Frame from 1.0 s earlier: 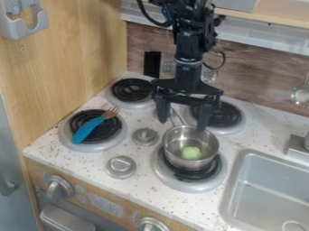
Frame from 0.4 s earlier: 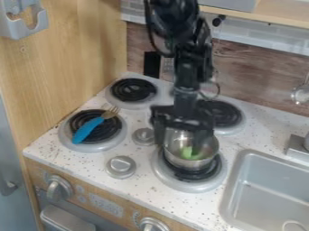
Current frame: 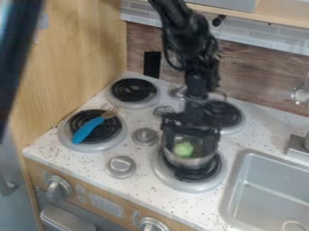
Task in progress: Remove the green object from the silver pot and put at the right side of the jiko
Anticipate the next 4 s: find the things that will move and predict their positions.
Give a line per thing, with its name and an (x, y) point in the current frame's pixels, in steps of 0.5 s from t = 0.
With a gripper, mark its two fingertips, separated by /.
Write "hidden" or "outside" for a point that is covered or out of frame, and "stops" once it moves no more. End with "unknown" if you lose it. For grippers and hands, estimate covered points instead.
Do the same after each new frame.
green toy: (183, 150) (191, 148) (199, 147) (195, 102) (197, 96) (203, 104) (208, 108) (212, 109) (215, 109)
silver pot: (190, 147) (193, 148) (196, 149) stops
black robot gripper: (169, 150)/(207, 157) (178, 150)/(211, 155) (186, 149)/(214, 154) (183, 104)/(210, 107) (185, 96)/(210, 100) (191, 105)/(216, 108) (196, 109)/(219, 111) (192, 113)/(224, 116) (189, 107)/(220, 111)

